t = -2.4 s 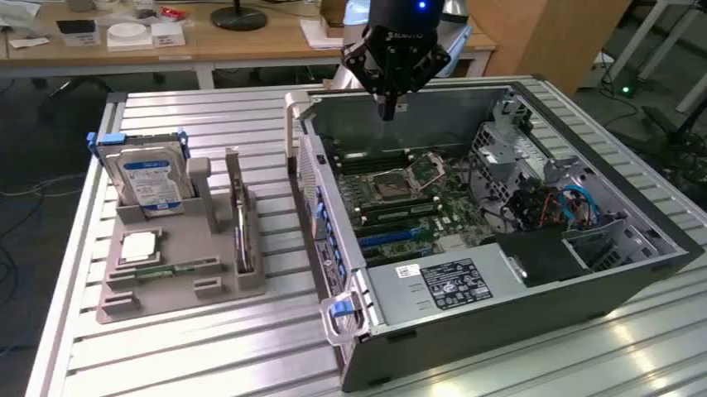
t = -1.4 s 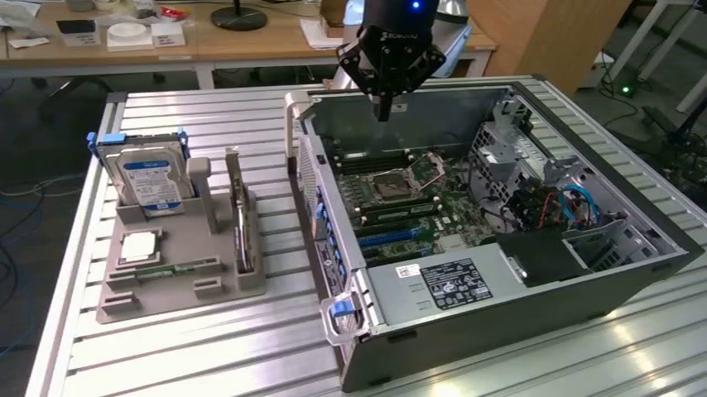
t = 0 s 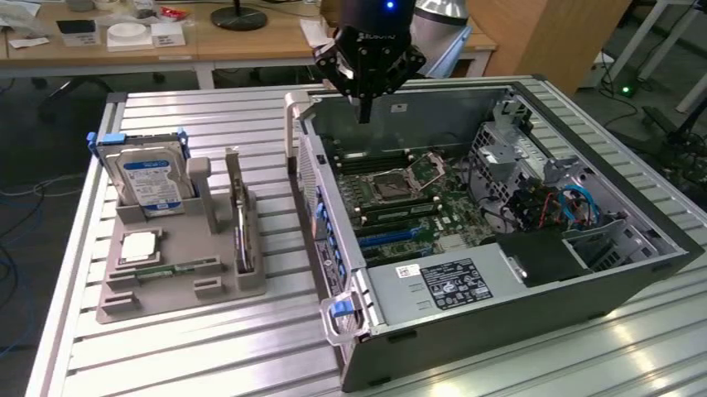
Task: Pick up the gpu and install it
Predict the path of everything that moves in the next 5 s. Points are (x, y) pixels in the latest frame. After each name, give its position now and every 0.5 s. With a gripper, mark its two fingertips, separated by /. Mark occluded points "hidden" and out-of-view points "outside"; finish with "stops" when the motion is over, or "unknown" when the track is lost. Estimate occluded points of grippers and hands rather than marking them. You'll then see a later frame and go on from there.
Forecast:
gripper: (362, 119)/(362, 119) (355, 120)/(355, 120) (350, 121)/(350, 121) (345, 121)/(345, 121) (339, 122)/(339, 122) (333, 123)/(333, 123) (327, 123)/(327, 123) (321, 124)/(320, 124) (315, 125)/(315, 125) (310, 125)/(310, 125) (303, 126)/(303, 126)

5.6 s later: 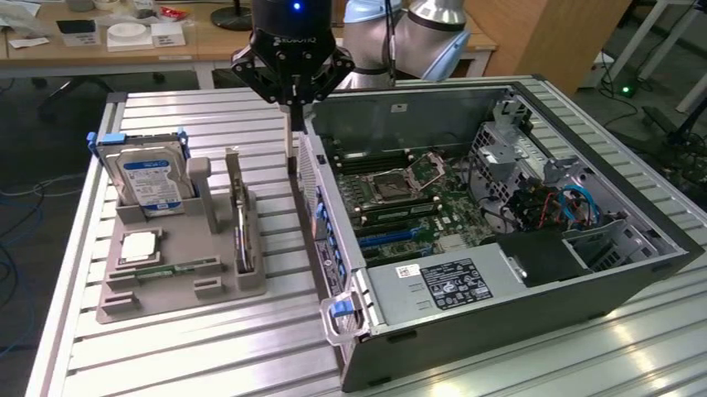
gripper: (296, 127)/(296, 127) (290, 128)/(290, 128) (284, 129)/(283, 129) (278, 129)/(278, 129) (272, 130)/(272, 130) (265, 131)/(265, 131) (258, 132)/(258, 132) (250, 132)/(250, 132) (243, 133)/(243, 133) (235, 134)/(235, 134) (227, 135)/(227, 135)

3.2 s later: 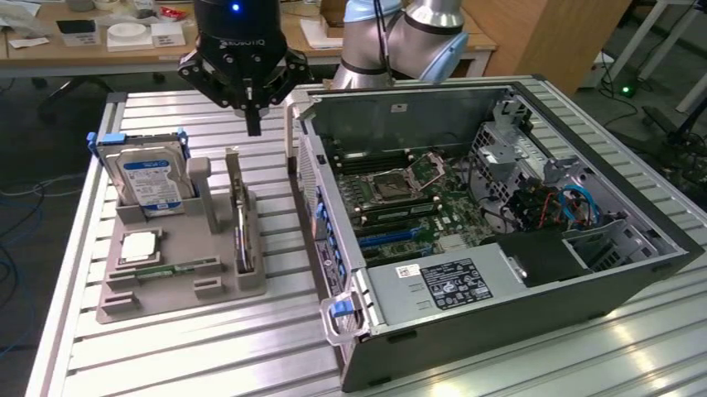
gripper: (255, 132)/(255, 132) (247, 133)/(247, 133) (240, 134)/(240, 134) (232, 135)/(232, 135) (224, 135)/(224, 136) (220, 136)/(220, 136) (220, 136)/(219, 136) (220, 136)/(219, 136) (222, 136)/(217, 136) (233, 135)/(205, 137) (236, 134)/(202, 136)

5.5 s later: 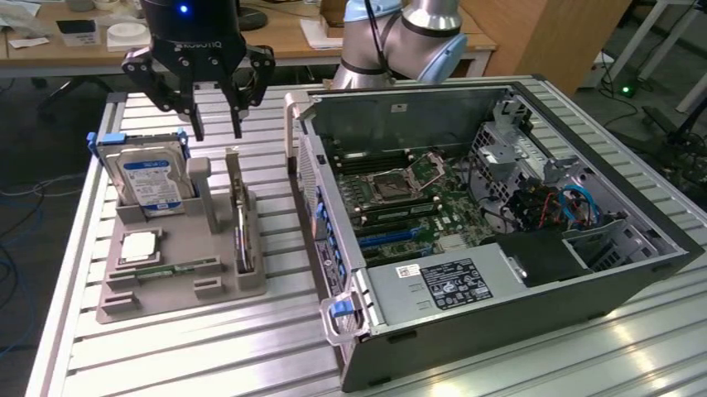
gripper: (236, 134)/(202, 136) (236, 135)/(202, 138) (236, 137)/(202, 141) (237, 142)/(203, 145) (238, 146)/(203, 149) (241, 147)/(201, 151) (241, 150)/(201, 155) (242, 154)/(202, 159) (243, 159)/(203, 164) (243, 165)/(204, 170) (244, 171)/(206, 175)

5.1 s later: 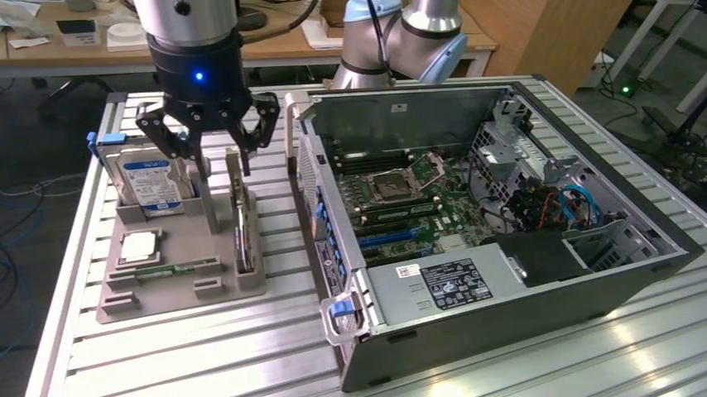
gripper: (244, 172)/(206, 177) (245, 177)/(207, 182) (246, 182)/(209, 187) (247, 187)/(210, 192) (247, 192)/(211, 197) (248, 195)/(213, 200) (249, 199)/(214, 204) (250, 203)/(215, 209) (251, 207)/(216, 212) (251, 208)/(218, 214) (252, 213)/(219, 218)

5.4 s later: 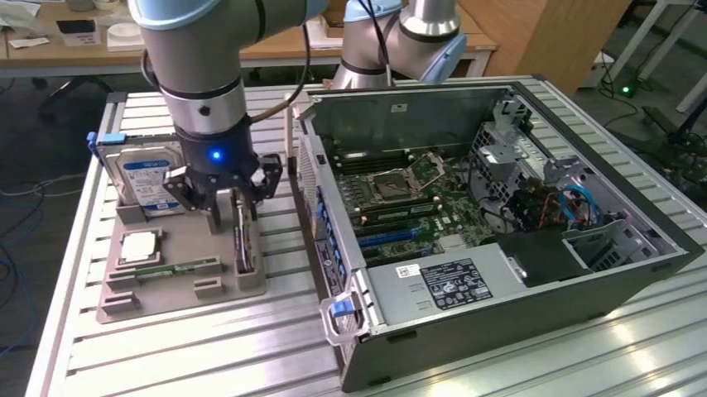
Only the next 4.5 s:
gripper: (252, 217)/(219, 222) (253, 220)/(220, 224) (254, 223)/(221, 227) (255, 226)/(223, 230) (256, 230)/(224, 233) (257, 234)/(226, 237) stops

